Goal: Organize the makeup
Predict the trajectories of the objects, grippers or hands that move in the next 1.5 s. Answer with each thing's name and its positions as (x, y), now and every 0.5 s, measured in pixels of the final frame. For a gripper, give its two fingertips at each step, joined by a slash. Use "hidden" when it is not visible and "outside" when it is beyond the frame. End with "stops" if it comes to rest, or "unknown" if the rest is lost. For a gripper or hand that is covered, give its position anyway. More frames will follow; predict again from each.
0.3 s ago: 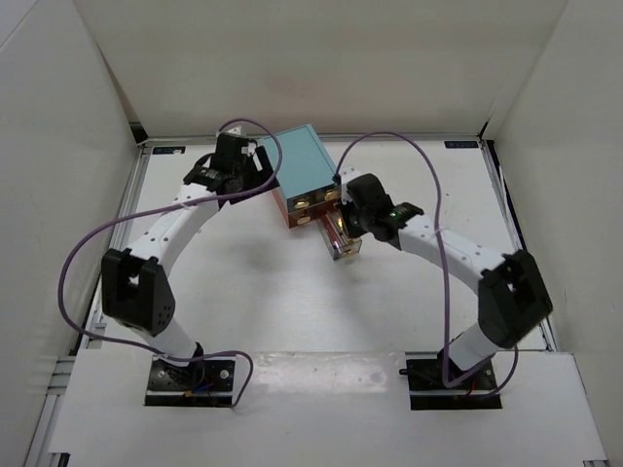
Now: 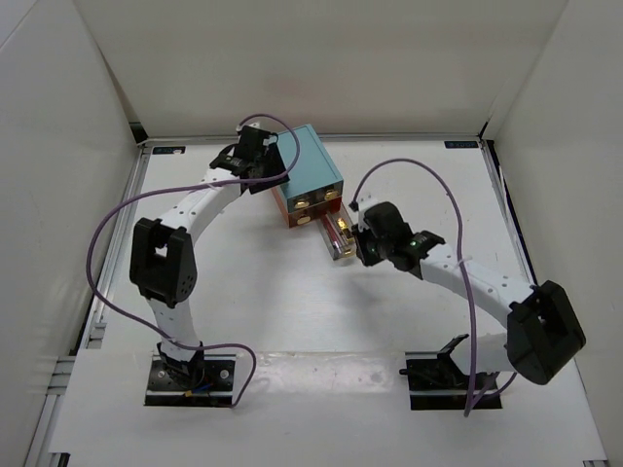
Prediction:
clear makeup drawer with gold handle: (338, 234) (330, 221) (320, 202) (319, 201)
robot's left gripper: (267, 186)/(286, 179) (275, 181)/(284, 177) (276, 181)/(285, 178) (258, 174)/(286, 166)
robot's right gripper: (357, 253)/(359, 253) (345, 257)/(345, 257) (324, 210)/(327, 209) (332, 201)/(346, 200)

